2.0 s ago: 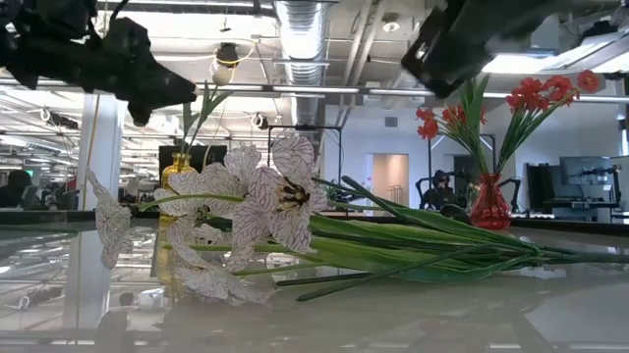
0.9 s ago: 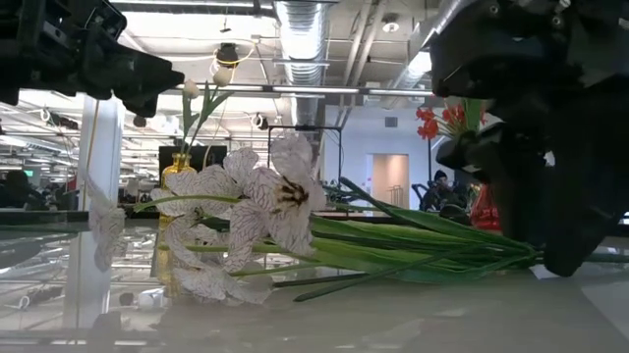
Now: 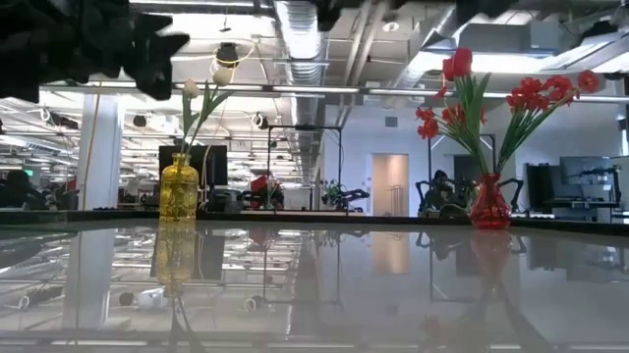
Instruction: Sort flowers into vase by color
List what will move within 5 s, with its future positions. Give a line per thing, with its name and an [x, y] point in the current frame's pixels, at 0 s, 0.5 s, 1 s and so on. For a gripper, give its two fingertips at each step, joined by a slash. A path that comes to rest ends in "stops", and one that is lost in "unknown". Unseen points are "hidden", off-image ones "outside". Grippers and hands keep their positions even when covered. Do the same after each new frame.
white flower bunch: hidden [241, 20] [242, 20] [241, 20] [232, 21] [204, 30] [194, 58] [192, 80] [187, 95] [184, 109] [180, 120]
robot's left gripper: [186, 36]/[172, 23] [235, 38]/[227, 26] [249, 34]/[242, 22] [257, 26]/[256, 25] [247, 40]/[246, 40] [211, 84]/[211, 84] [197, 111]/[197, 111] [196, 125]/[196, 125] [190, 135]/[190, 135] [185, 135]/[193, 134] [175, 140]/[185, 137]
robot's right gripper: outside [237, 1]/[238, 2] outside outside [243, 18]/[248, 35] [271, 69]/[271, 84] [278, 80]/[276, 93] [279, 81]/[277, 94] [282, 76]/[279, 90] stops

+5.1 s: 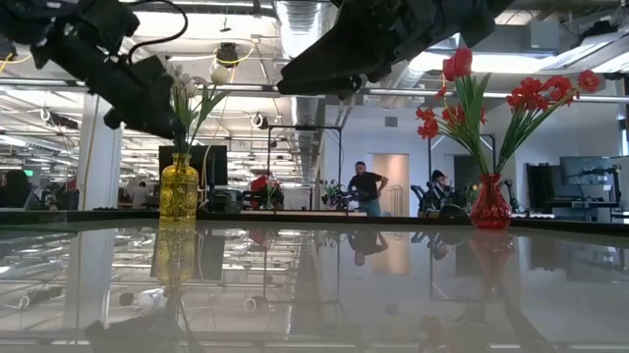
white flower bunch: [20, 228] [20, 228] [20, 228] [20, 228] [20, 228] [20, 228] [20, 228] [18, 222] [26, 74] [150, 23] [169, 17]
robot's left gripper: [175, 137]/[185, 133] [146, 125]/[153, 111] [67, 114]/[60, 88] [58, 36]/outside [29, 118]/outside outside outside outside [3, 99]/[1, 99] outside outside
robot's right gripper: [283, 77]/[279, 90] [287, 84]/[282, 97] [287, 84]/[283, 97] [287, 84]/[283, 97] [287, 84]/[282, 97] [281, 74]/[279, 91] [277, 63]/[276, 82] [278, 63]/[276, 82] [278, 61]/[276, 81] stops

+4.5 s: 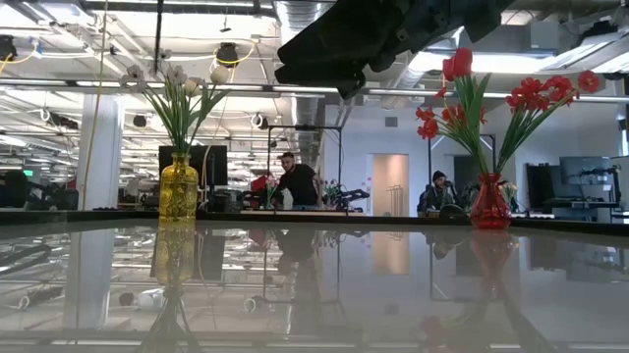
white flower bunch: [159, 20] [169, 17] [180, 14] [196, 12] [186, 15] [187, 24] [188, 34] [189, 42] [187, 46] [195, 64] [199, 80]
robot's left gripper: outside outside outside outside [191, 18]/[191, 18] [192, 48]/[192, 48] [198, 61]/[198, 61] [193, 52]/[193, 52] [187, 58]/[187, 58] [196, 83]/[196, 83] [194, 96]/[194, 96]
robot's right gripper: [280, 58]/[277, 78] [279, 61]/[275, 77] [275, 58]/[271, 73] [278, 64]/[273, 76] [291, 71]/[282, 84] [289, 52]/[279, 68] [287, 54]/[278, 69] stops

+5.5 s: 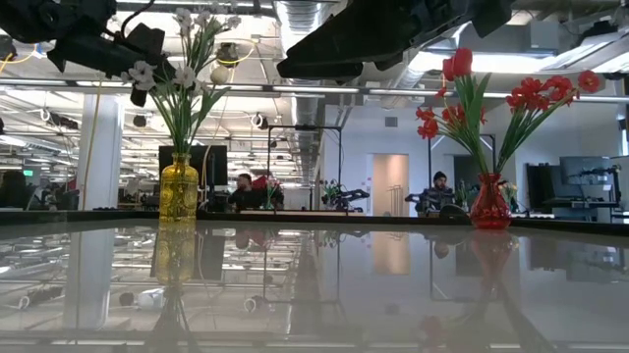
white flower bunch: [197, 71] [189, 78] [187, 84] [187, 87] [185, 86] [180, 82] [177, 81] [177, 92] [176, 93] [175, 91] [173, 106]
yellow glass vase: [179, 188] [179, 188] [176, 188] [173, 188] [172, 188] [172, 188] [172, 188] [168, 188] stops
cream tulip stem: [197, 126] [196, 126] [192, 126] [190, 124] [189, 123] [189, 123] [188, 123] [184, 122] stops
robot's left gripper: [194, 85]/[194, 85] [189, 94]/[189, 94] [186, 102]/[186, 102] [185, 113]/[185, 113] [185, 111]/[187, 108] [181, 99]/[184, 95] [177, 87]/[178, 86] [175, 102]/[175, 102] [174, 100]/[177, 98] [173, 94]/[176, 90] [144, 85]/[147, 82]

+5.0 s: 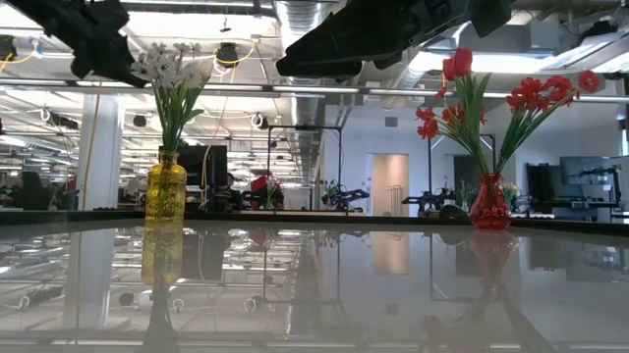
robot's left gripper: [145, 86]/[149, 83] [118, 87]/[120, 80] [121, 44]/[121, 34] [161, 44]/[166, 39] [178, 27]/[183, 24] [187, 56]/[187, 56] [189, 79]/[189, 79] [185, 38]/[185, 38] [188, 61]/[188, 61] [189, 84]/[189, 84] [191, 94]/[191, 94]
robot's right gripper: [289, 57]/[279, 70] [288, 55]/[278, 68] [284, 50]/[275, 64] [282, 56]/[274, 69] [285, 64]/[277, 76] [287, 66]/[278, 77] [289, 71]/[281, 82] [287, 67]/[279, 79] [291, 74]/[282, 85] stops

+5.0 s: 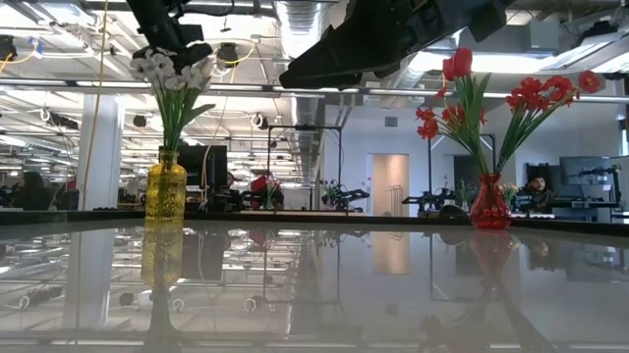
robot's left gripper: [191, 94]/[191, 94] [192, 92]/[192, 92] [188, 60]/[189, 60] [178, 14]/[178, 7] outside outside outside [100, 37]/[100, 37] [143, 63]/[143, 63] [143, 67]/[143, 67] [144, 93]/[144, 93]
robot's right gripper: [291, 73]/[282, 84] [290, 71]/[281, 83] [290, 71]/[281, 83] [292, 74]/[282, 85] [289, 72]/[282, 86] [310, 54]/[305, 68] [358, 46]/[345, 66] [303, 113]/[300, 120] [348, 119]/[347, 120] [399, 122]/[399, 122] [421, 158]/[421, 158]

